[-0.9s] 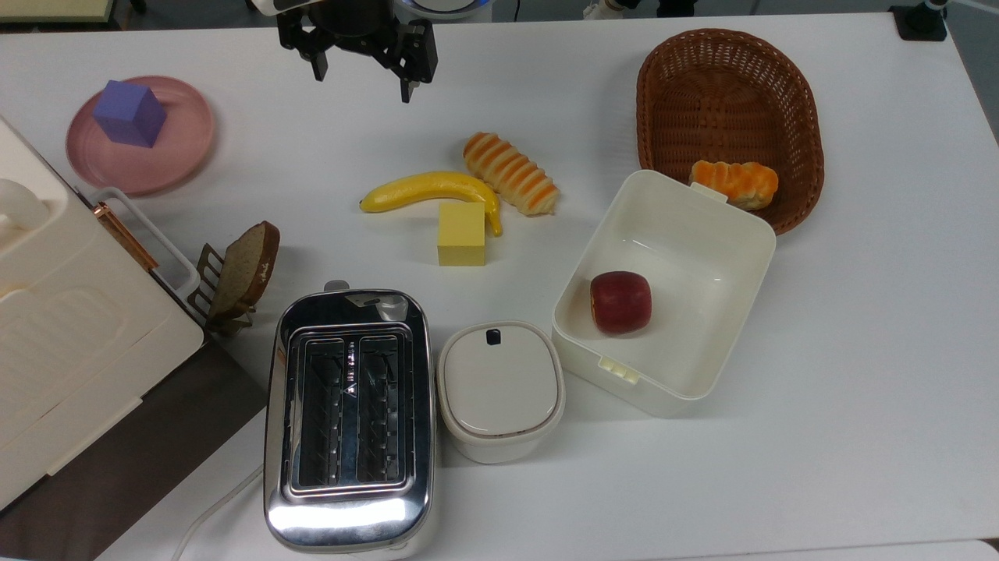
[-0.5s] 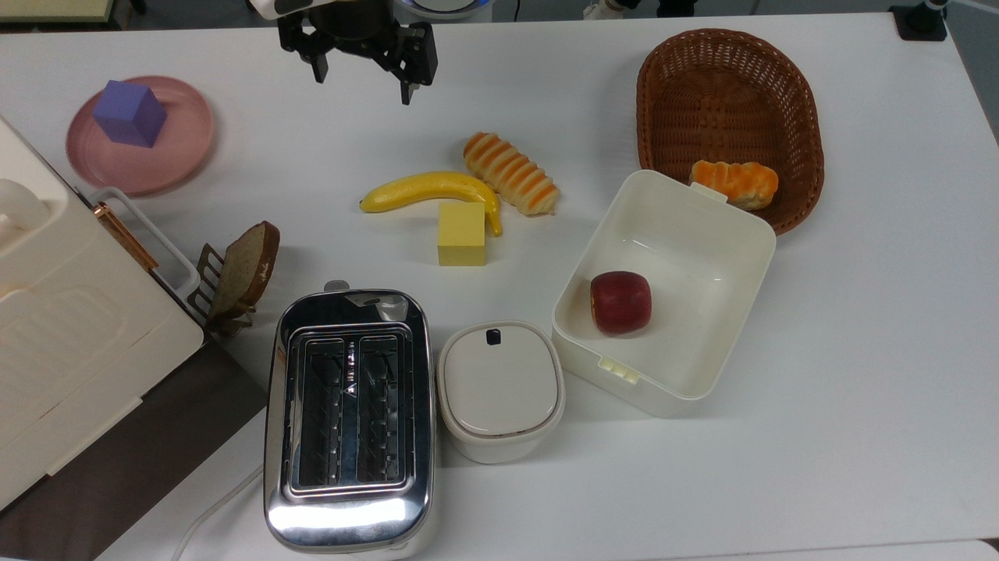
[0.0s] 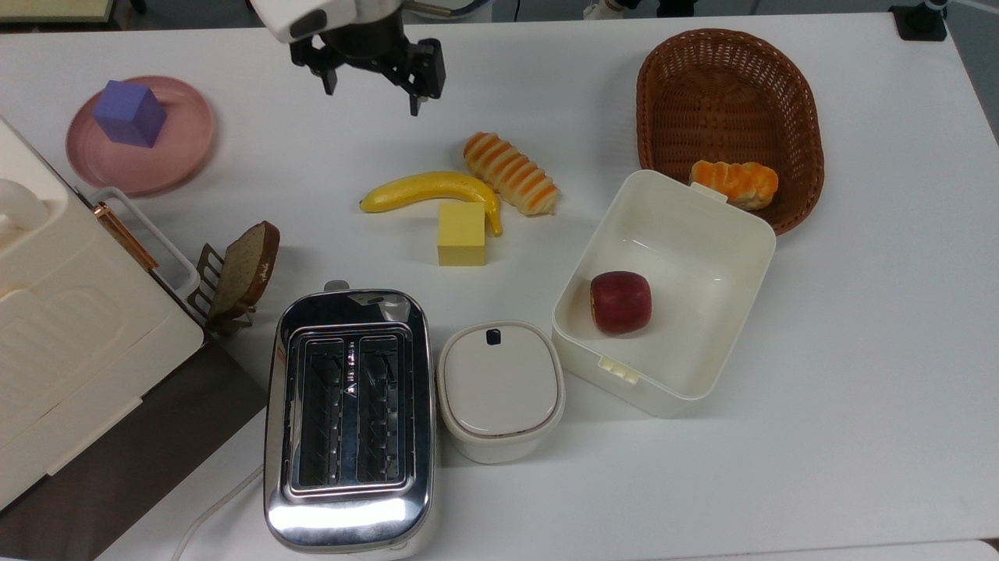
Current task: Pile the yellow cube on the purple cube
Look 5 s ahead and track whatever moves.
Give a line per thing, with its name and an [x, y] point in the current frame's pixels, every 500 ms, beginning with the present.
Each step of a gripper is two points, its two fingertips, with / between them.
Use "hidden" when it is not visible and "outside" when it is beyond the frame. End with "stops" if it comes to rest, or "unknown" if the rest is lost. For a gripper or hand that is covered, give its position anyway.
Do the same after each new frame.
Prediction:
yellow cube: [462, 234] [462, 234] [462, 234] [462, 234] [461, 235] [424, 215] [266, 141] [141, 81] [104, 65] [100, 75] [106, 84]
gripper: [337, 89]/[414, 107] [383, 129]/[456, 141] [416, 183]/[486, 192] [429, 214]/[495, 221] [433, 234]/[485, 240] [412, 218]/[454, 226] [234, 129]/[280, 139] [123, 77]/[168, 84] [93, 65]/[136, 72] [90, 79]/[132, 87] [85, 82]/[147, 93]

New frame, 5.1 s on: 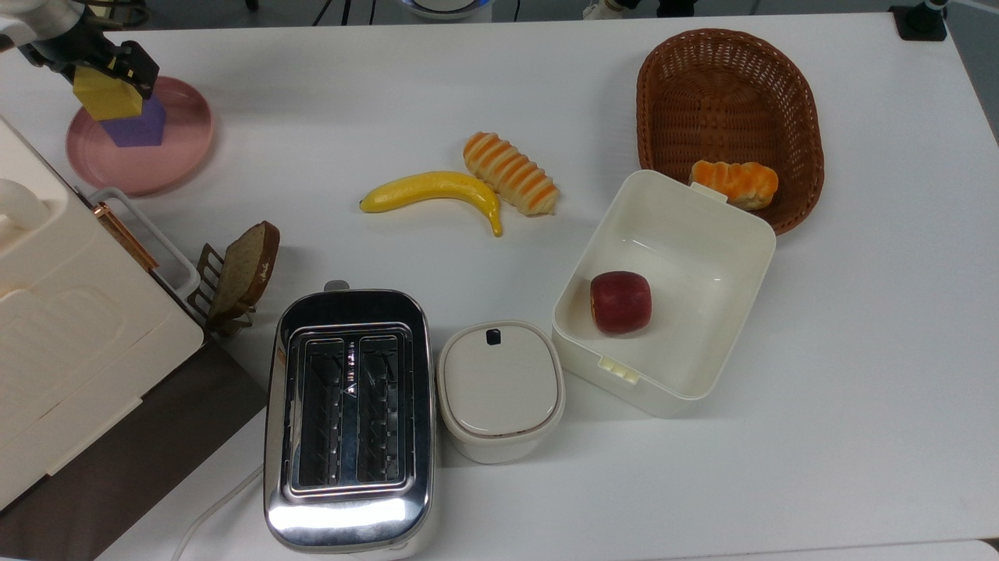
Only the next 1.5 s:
gripper: [84, 82]/[149, 94] [61, 68]/[129, 82] [158, 82]/[230, 99] [282, 102]/[361, 113]

